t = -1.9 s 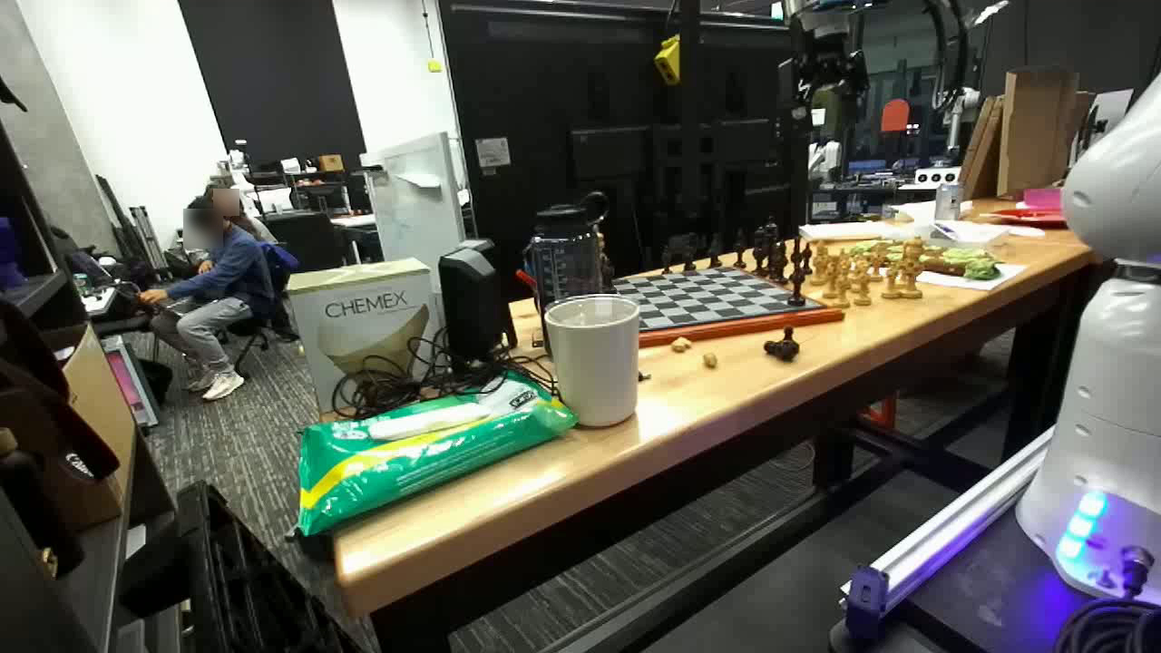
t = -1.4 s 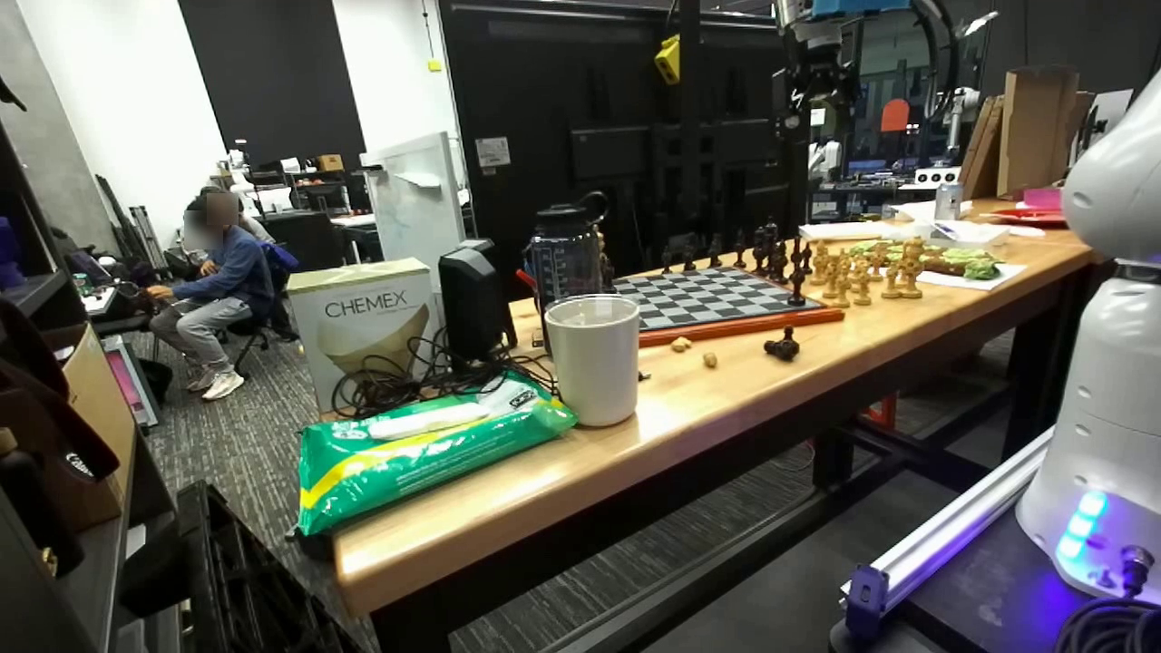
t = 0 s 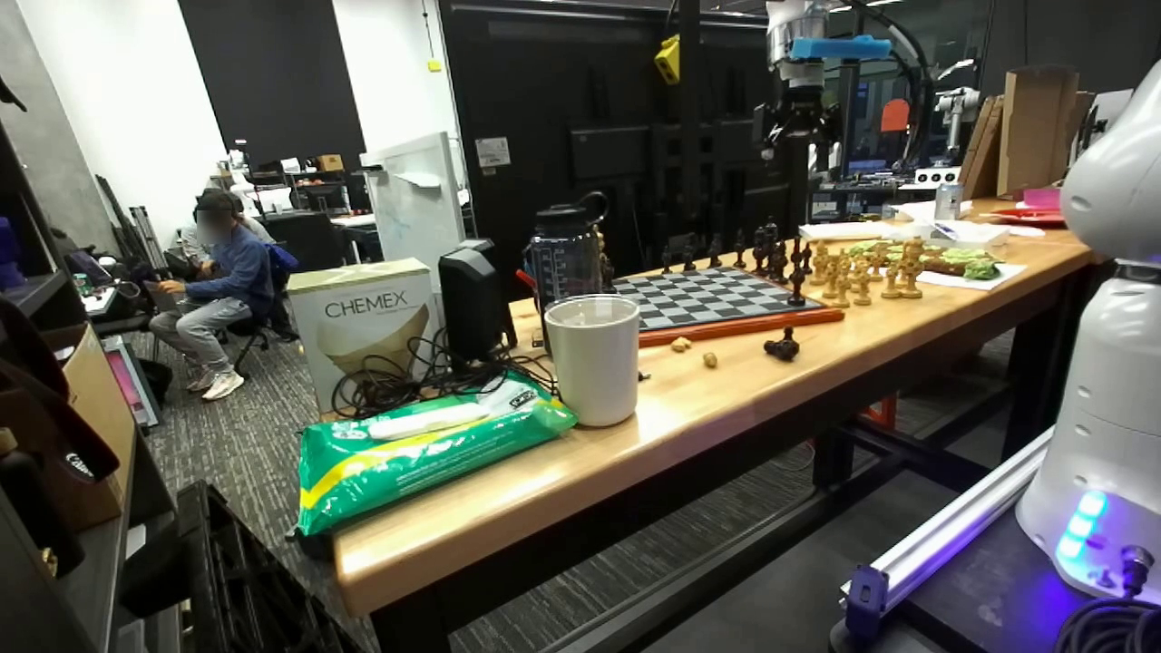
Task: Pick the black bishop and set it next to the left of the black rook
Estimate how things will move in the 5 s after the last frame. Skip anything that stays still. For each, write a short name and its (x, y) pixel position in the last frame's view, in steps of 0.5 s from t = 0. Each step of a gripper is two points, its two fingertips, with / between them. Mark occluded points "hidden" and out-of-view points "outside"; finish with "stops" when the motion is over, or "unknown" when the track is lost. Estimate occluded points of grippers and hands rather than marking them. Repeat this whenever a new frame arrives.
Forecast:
robot gripper: (767, 180)/(827, 180) (747, 191)/(804, 192) (727, 203)/(781, 204) (707, 214)/(760, 216) (699, 221)/(754, 222) (690, 227)/(746, 229) (701, 209)/(756, 209) (715, 192)/(769, 190) (726, 182)/(781, 178) stops

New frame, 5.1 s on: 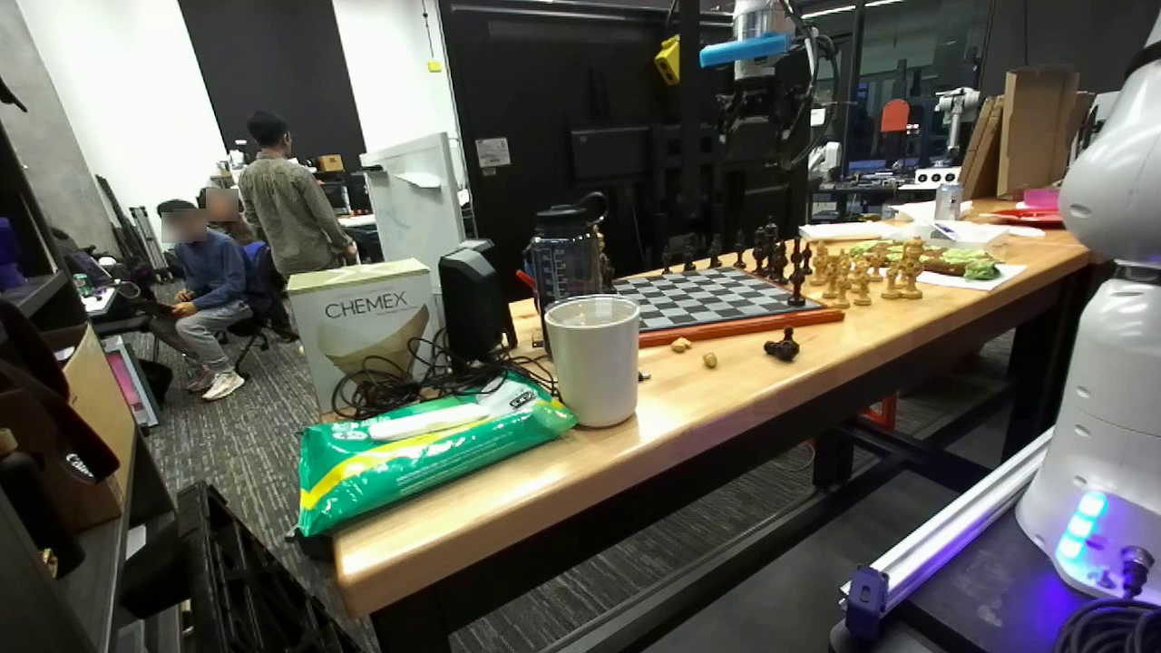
robot gripper: (729, 178)/(784, 174) (728, 181)/(782, 178) (729, 181)/(782, 178) (739, 173)/(790, 169) (745, 179)/(794, 177) (748, 187)/(796, 186) (747, 194)/(795, 192) (745, 198)/(792, 198) (741, 205)/(788, 205) (736, 210)/(783, 211) (732, 215)/(779, 217)

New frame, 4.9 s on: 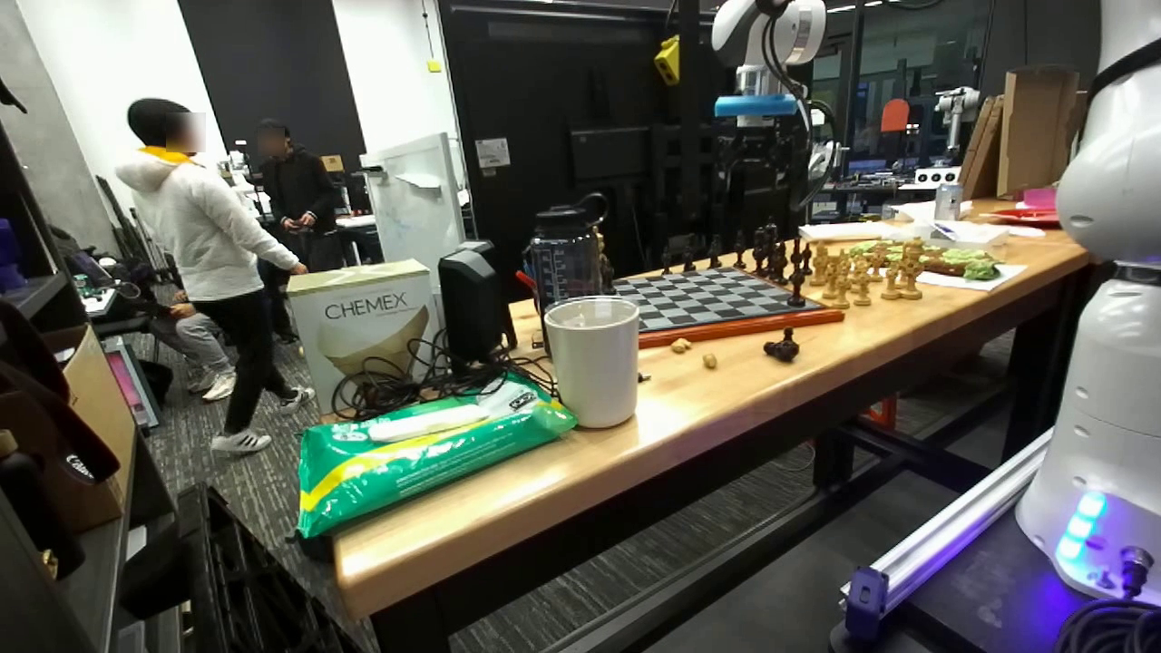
robot gripper: (731, 214)/(778, 216) (733, 219)/(780, 220) (737, 221)/(784, 223) (744, 223)/(791, 224) (750, 226)/(797, 225) (755, 229)/(802, 228) (758, 233)/(805, 231) (759, 236)/(805, 234) (760, 240)/(805, 238) stops

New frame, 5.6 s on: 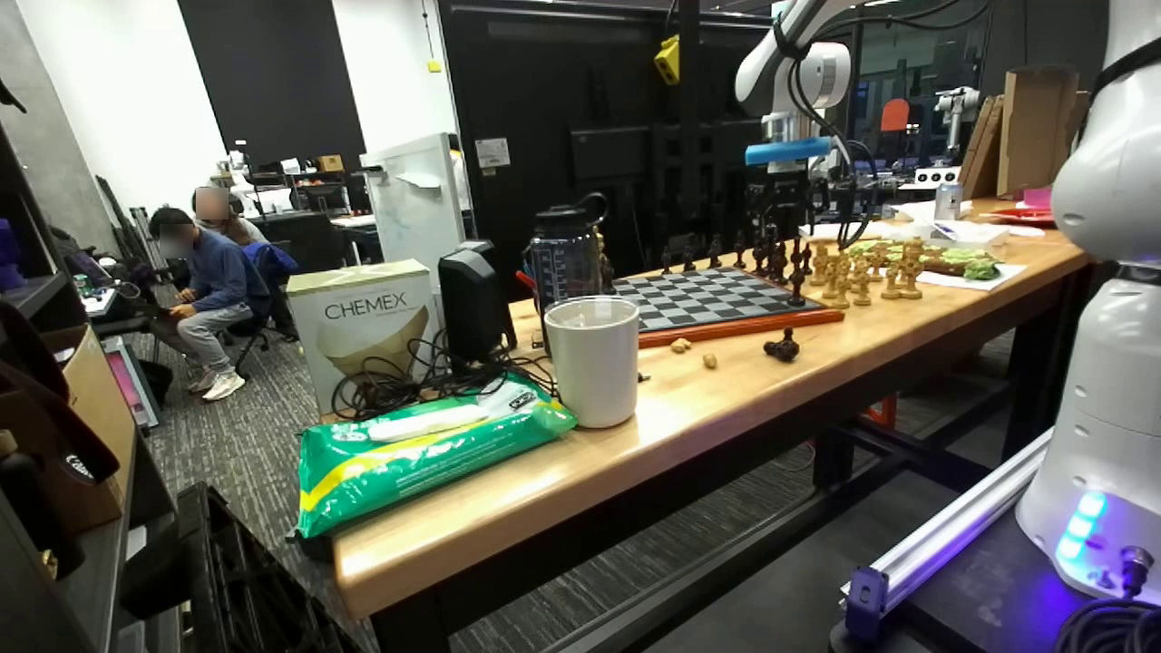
black chess bishop: (780, 263) (780, 263) (780, 263) (780, 263) (780, 263) (780, 263) (781, 255) (781, 246) (782, 236) (792, 209) (790, 203)
robot gripper: (767, 252)/(798, 250) (774, 254)/(791, 254) (776, 254)/(787, 254) (776, 254)/(787, 254) (776, 254)/(787, 254) (775, 254)/(786, 254) (775, 246)/(786, 246) (776, 235)/(787, 235) (776, 225)/(787, 225) (787, 198)/(798, 198) (785, 192)/(796, 192)

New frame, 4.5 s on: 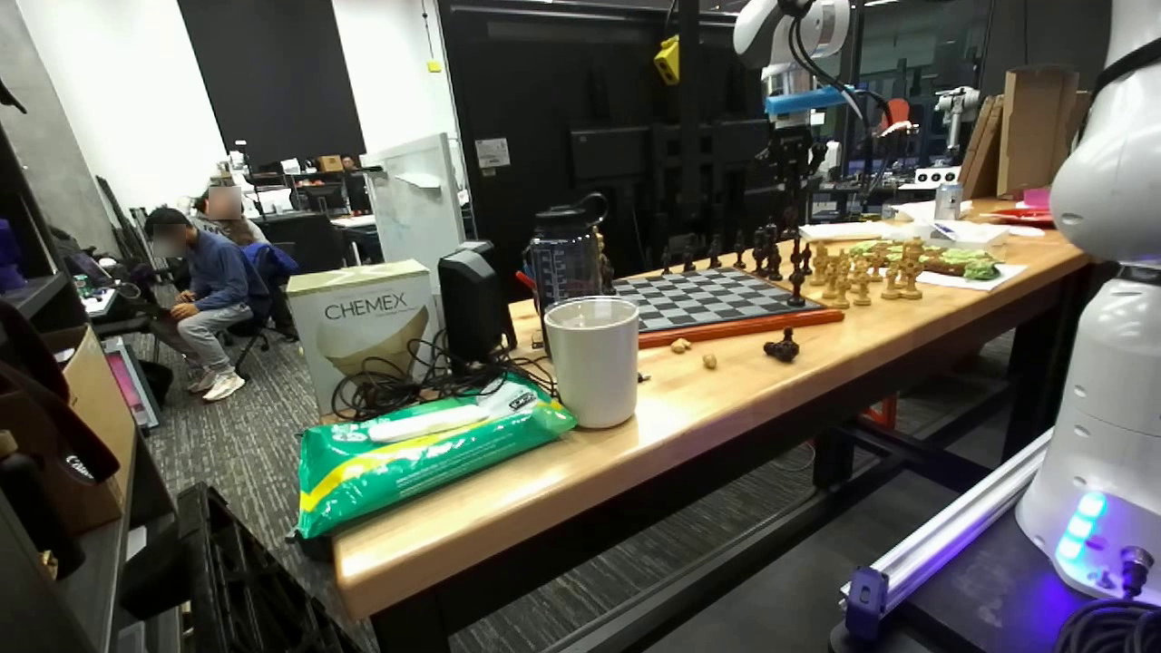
black chess bishop: (793, 207) (790, 203) (782, 200) (774, 199) (785, 201) (800, 206) (783, 213) (769, 218) stops
robot gripper: (787, 196)/(798, 196) (785, 192)/(796, 192) (776, 189)/(787, 188) (768, 188)/(779, 186) (777, 190)/(788, 187) (791, 195)/(802, 192) (774, 202)/(785, 198) (760, 207)/(771, 204) stops

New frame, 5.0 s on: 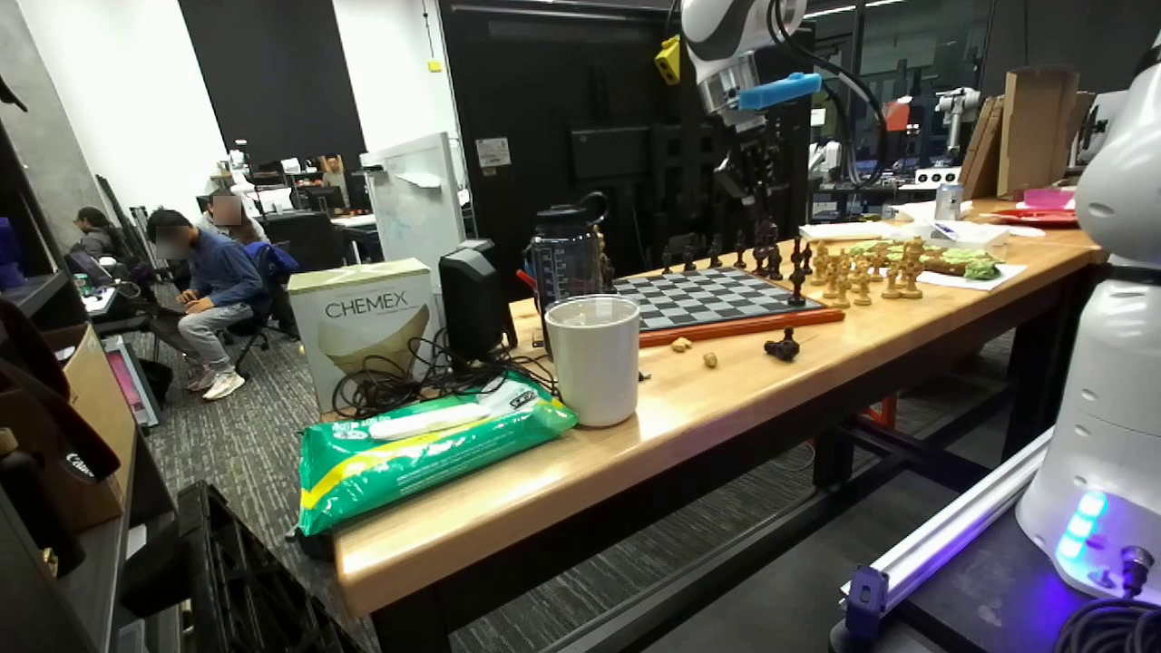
black chess bishop: (766, 227) (755, 235) (750, 241) (749, 244) (749, 246) (749, 247) (749, 247) (743, 251) (734, 263) (728, 273) (727, 277)
robot gripper: (757, 214)/(767, 210) (748, 221)/(759, 219) (743, 226)/(753, 224) (742, 229)/(753, 228) (742, 231)/(753, 229) (742, 232)/(753, 230) (742, 232)/(753, 230) (737, 236)/(748, 234) (729, 249)/(740, 247) (723, 259)/(733, 257) (721, 262)/(732, 261)

